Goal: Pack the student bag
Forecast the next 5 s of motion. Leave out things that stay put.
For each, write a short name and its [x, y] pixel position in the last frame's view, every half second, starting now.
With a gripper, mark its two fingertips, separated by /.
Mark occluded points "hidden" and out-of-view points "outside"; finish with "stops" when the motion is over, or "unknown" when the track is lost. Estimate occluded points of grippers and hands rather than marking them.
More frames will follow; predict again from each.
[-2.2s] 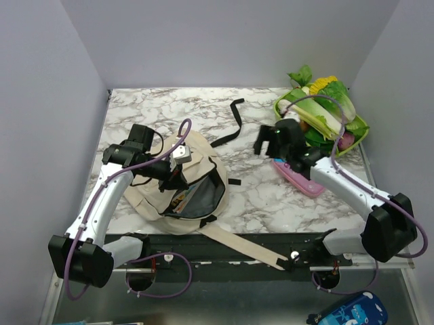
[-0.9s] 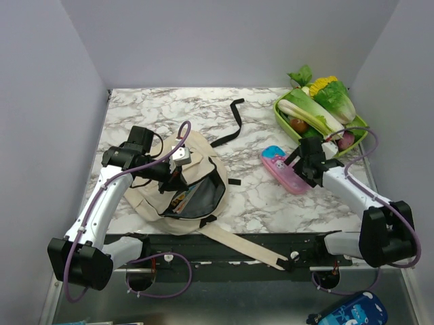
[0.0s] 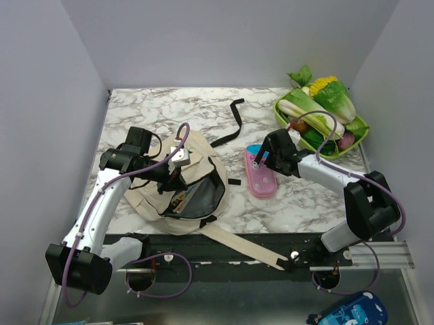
pink pencil case: [260, 171] [255, 170] [252, 172] [250, 176] [245, 177] [240, 181] [241, 179] [240, 176] [233, 195] [220, 192] [212, 189]
robot's left gripper: [188, 187]/[188, 187] [188, 188]/[188, 188] [188, 188]/[188, 188] [188, 188]/[188, 188] [188, 188]/[188, 188] [188, 188]/[188, 188] [189, 187]/[189, 187] [191, 180]/[191, 180] [199, 174]/[199, 174] [203, 179]/[203, 179] [202, 179]/[202, 179]
robot's right gripper: [258, 159]/[277, 168] [248, 158]/[266, 164] [243, 163]/[261, 167] [241, 168]/[261, 169] [244, 167]/[253, 169] [248, 171]/[248, 171] [246, 177]/[246, 177] [249, 166]/[249, 166] [242, 185]/[242, 185] [224, 170]/[224, 170] [200, 168]/[200, 168]

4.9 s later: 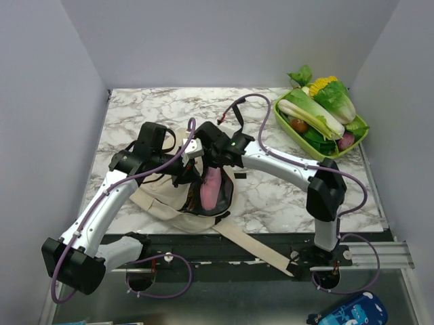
pink pencil case: [211, 186] [217, 198] [219, 197] [220, 196] [212, 195] [206, 195] [203, 193] [200, 191] [205, 194] stops
robot's left gripper: [203, 179]/[203, 179] [202, 179]/[202, 179] [202, 179]/[202, 179] [202, 179]/[202, 179] [201, 181]/[201, 181] [201, 181]/[201, 181] [201, 180]/[201, 180] [199, 181]/[199, 181] [199, 192]/[199, 192] stops
robot's right gripper: [203, 162]/[203, 162] [204, 176]/[212, 177] [220, 169]/[230, 169] [250, 201]/[250, 201] [215, 197]/[215, 197] [205, 192]/[205, 192] [205, 208]/[205, 208] [205, 205]/[207, 204] [208, 216]/[210, 212] [189, 225]/[191, 212] [182, 229]/[184, 215]

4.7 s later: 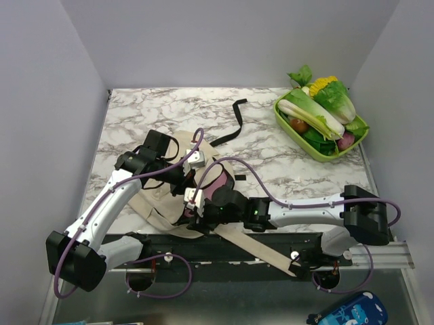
robot's left gripper: [200, 191]/[200, 192] [200, 190]/[200, 191] [198, 190]/[198, 191] [192, 192]/[193, 198] [182, 192]/[181, 217] [189, 204]/[185, 228] [198, 204]/[197, 228] [203, 209]/[204, 224] [210, 211]/[206, 236] [205, 219]/[205, 220] [203, 222]/[203, 222]
robot's right gripper: [187, 228]/[189, 214] [181, 228]/[182, 222] [183, 226]/[183, 226] [185, 228]/[185, 228] [197, 221]/[197, 221] [205, 219]/[205, 219] [219, 217]/[219, 217] [225, 218]/[225, 218] [217, 207]/[217, 207] [222, 205]/[222, 205] [241, 186]/[241, 186]

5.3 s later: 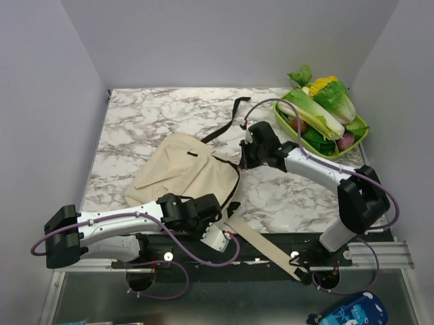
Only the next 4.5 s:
beige backpack: [184, 181] [200, 168] [205, 164] [204, 164] [203, 164] [203, 164] [202, 165] [203, 164] stops
robot's left gripper: [198, 225]/[198, 225] [189, 203]/[189, 203] [186, 184]/[183, 204] [222, 183]/[217, 209] [230, 179]/[229, 199] [231, 190]/[231, 190] [225, 193]/[225, 193] [225, 165]/[226, 189] [197, 134]/[211, 153] unknown
robot's right gripper: [242, 163]/[242, 163] [259, 164]/[259, 164] [249, 189]/[249, 189] [248, 183]/[248, 183] [252, 177]/[252, 177] [254, 171]/[254, 171] [248, 163]/[248, 163] [256, 141]/[260, 141] [252, 145]/[271, 144] unknown

